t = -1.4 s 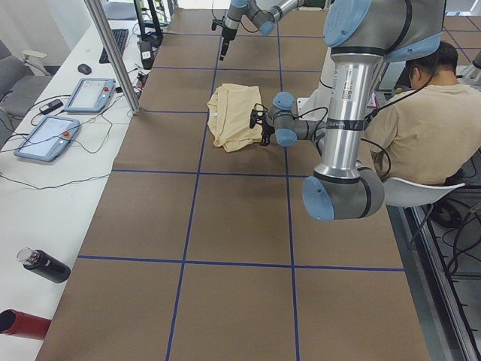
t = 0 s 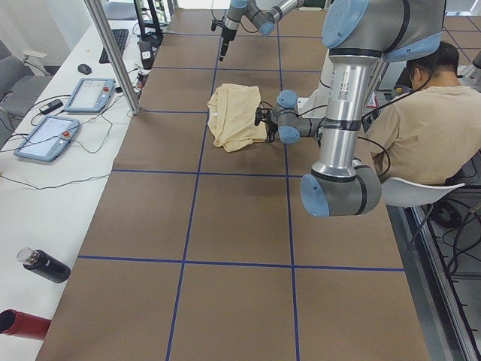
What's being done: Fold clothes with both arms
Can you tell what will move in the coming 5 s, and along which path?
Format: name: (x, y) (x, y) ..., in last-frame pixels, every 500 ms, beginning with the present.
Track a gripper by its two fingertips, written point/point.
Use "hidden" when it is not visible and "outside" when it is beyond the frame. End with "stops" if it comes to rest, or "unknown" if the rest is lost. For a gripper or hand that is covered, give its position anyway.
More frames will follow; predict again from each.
pale yellow shirt: (235, 117) (235, 117) (235, 117) (235, 117) (235, 117) (234, 119) (228, 122) (215, 131) (209, 133) (203, 136) (201, 137)
robot's left gripper: (267, 141)/(268, 133) (267, 141)/(268, 134) (266, 141)/(267, 134) (265, 141)/(266, 135) (266, 140)/(266, 138) (258, 140)/(258, 140) (231, 150)/(231, 150) (176, 153)/(176, 153) (155, 150)/(158, 147) (160, 153)/(172, 142) (164, 153)/(175, 142)
robot's right gripper: (221, 61)/(222, 54) (221, 61)/(222, 55) (221, 61)/(222, 55) (220, 61)/(222, 55) (220, 61)/(222, 55) (221, 62)/(222, 55) (221, 62)/(222, 55) (221, 63)/(222, 56) (220, 65)/(222, 58) (215, 82)/(219, 75) (214, 104)/(222, 96)

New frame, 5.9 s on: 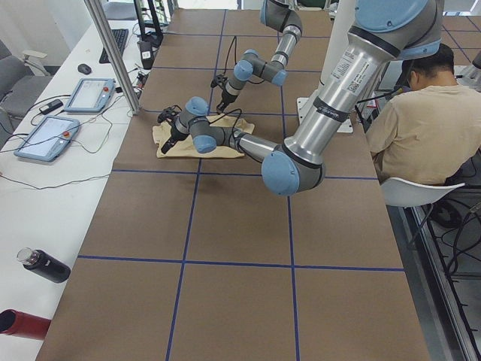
pale yellow shirt: (201, 137) (201, 137) (201, 137) (201, 137) (221, 124) (229, 118) stops
robot's right gripper: (218, 114)/(221, 111) (220, 116)/(222, 113) (222, 117)/(224, 114) (224, 115)/(224, 115) (237, 102)/(237, 102) (250, 96)/(250, 96) (250, 94)/(250, 94) (244, 93)/(247, 89) (243, 103)/(248, 93) (254, 108)/(256, 96) (258, 113)/(259, 100)

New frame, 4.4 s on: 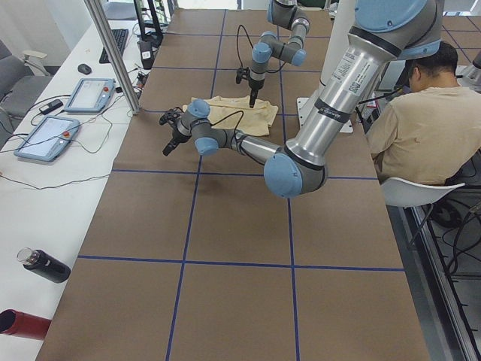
robot's right gripper: (251, 107)/(254, 96) (258, 112)/(259, 99) (259, 111)/(259, 98) (260, 110)/(259, 96) (260, 110)/(259, 96) (258, 100)/(258, 98) (264, 86)/(263, 82) (265, 91)/(262, 80) (247, 102)/(246, 90) (243, 104)/(242, 98) (245, 104)/(244, 99)

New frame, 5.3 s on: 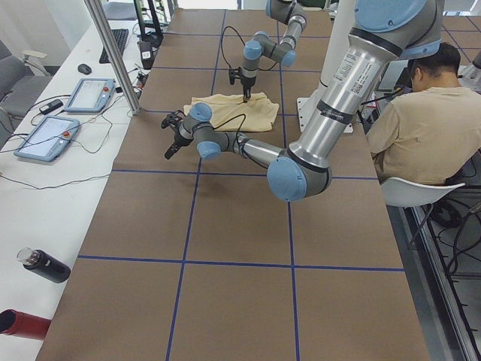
robot's left gripper: (167, 158)/(179, 147) (168, 158)/(179, 146) (169, 158)/(180, 146) (175, 151)/(185, 139) (207, 134)/(215, 120) (248, 126)/(251, 111) (265, 129)/(266, 115) (267, 130)/(268, 119) stops
robot's right gripper: (245, 103)/(245, 100) (247, 95)/(247, 95) (251, 92)/(250, 89) (243, 85)/(242, 75) (247, 71)/(246, 61) (251, 67)/(249, 58) stops

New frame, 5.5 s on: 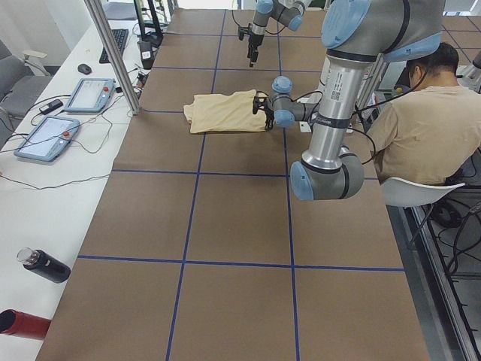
robot's left gripper: (266, 130)/(267, 123) (267, 126)/(267, 125) (267, 125)/(267, 125) (267, 125)/(267, 125) (267, 125)/(267, 124) (267, 125)/(267, 124) (267, 125)/(267, 124) (267, 124)/(267, 124) (267, 124)/(267, 124) (268, 122)/(268, 122) (279, 104)/(279, 103)
robot's right gripper: (251, 67)/(249, 59) (251, 68)/(249, 59) (252, 80)/(253, 71) (259, 91)/(264, 83) (259, 101)/(265, 95) (261, 103)/(267, 97) (262, 104)/(267, 99) (262, 106)/(266, 102) (263, 104)/(263, 104) (262, 99)/(263, 99) (279, 88)/(280, 88)

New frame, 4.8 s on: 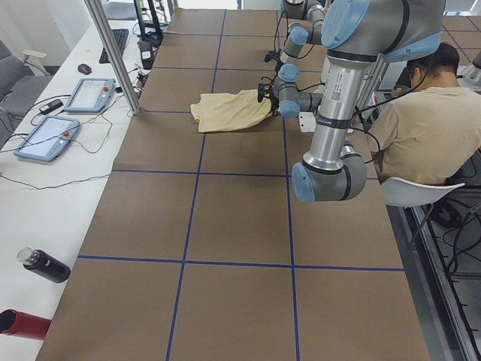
robot's left gripper: (271, 113)/(271, 112) (284, 99)/(284, 99) (269, 103)/(269, 103) (249, 104)/(249, 103) (233, 110)/(233, 110) (220, 119)/(220, 118) (210, 122)/(211, 117) (197, 127)/(206, 116) (195, 129)/(205, 117) stops
robot's right gripper: (270, 94)/(271, 93) (282, 84)/(283, 84) (261, 87)/(261, 86) (245, 86)/(246, 86) (233, 91)/(234, 91) (224, 97)/(224, 96) (218, 95)/(222, 90) (227, 102)/(233, 94) (236, 114)/(239, 106) (229, 111)/(231, 106) (213, 103)/(214, 99)

